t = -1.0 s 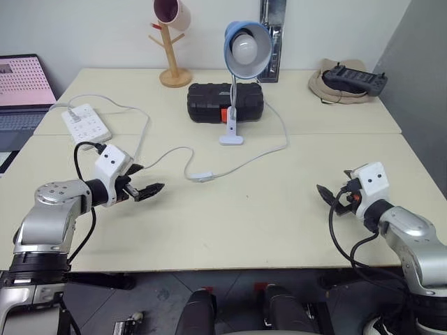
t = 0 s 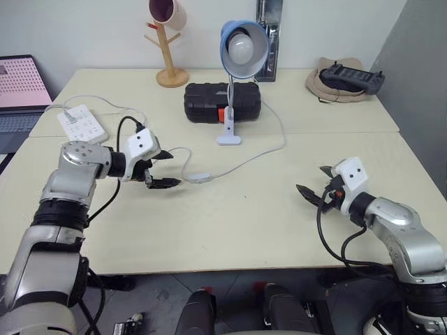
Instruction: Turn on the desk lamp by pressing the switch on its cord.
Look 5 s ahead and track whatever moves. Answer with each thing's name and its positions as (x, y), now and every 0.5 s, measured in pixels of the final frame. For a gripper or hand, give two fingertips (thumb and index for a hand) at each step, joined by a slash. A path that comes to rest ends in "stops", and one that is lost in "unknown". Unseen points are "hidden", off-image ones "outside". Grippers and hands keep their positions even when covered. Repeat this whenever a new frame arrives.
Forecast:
white inline cord switch: (200, 178) (200, 177) (200, 177) (200, 177) (222, 159) (266, 143) (267, 156) (271, 157) (270, 156) (265, 152) (256, 144)
left gripper: (174, 156)/(182, 181) (185, 166)/(189, 187) (191, 171)/(193, 187) (192, 178)/(194, 184) (216, 166)/(217, 169) (263, 160)/(265, 158) (264, 172)/(267, 170) (267, 174)/(269, 173) (266, 173)/(269, 172) (261, 169)/(264, 168) (251, 159)/(254, 159)
right gripper: (319, 167)/(295, 184) (306, 173)/(285, 192) (296, 182)/(277, 205) (295, 184)/(276, 207) (295, 191)/(275, 208) (275, 164)/(272, 159) (276, 159)/(274, 148) (272, 164)/(266, 152) (272, 163)/(266, 158) (277, 166)/(268, 166) (288, 169)/(273, 177)
human hand: outside outside (409, 147)/(416, 160) (437, 168)/(442, 180) outside outside outside (411, 153)/(419, 166) (411, 152)/(420, 167) outside outside

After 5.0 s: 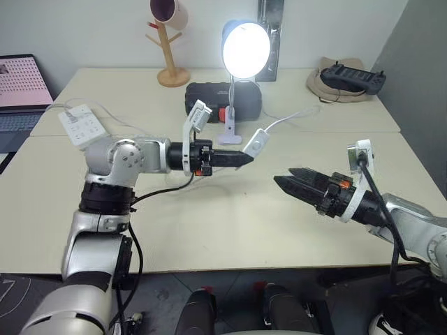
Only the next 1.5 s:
white inline cord switch: (256, 144) (247, 159) (238, 175) (235, 181)
left gripper: (251, 159)/(254, 159) (239, 156)/(241, 166) (226, 153)/(229, 174) (214, 147)/(218, 171)
right gripper: (288, 169)/(273, 177) (293, 172)/(276, 185) (298, 176)/(278, 193) (300, 174)/(280, 193)

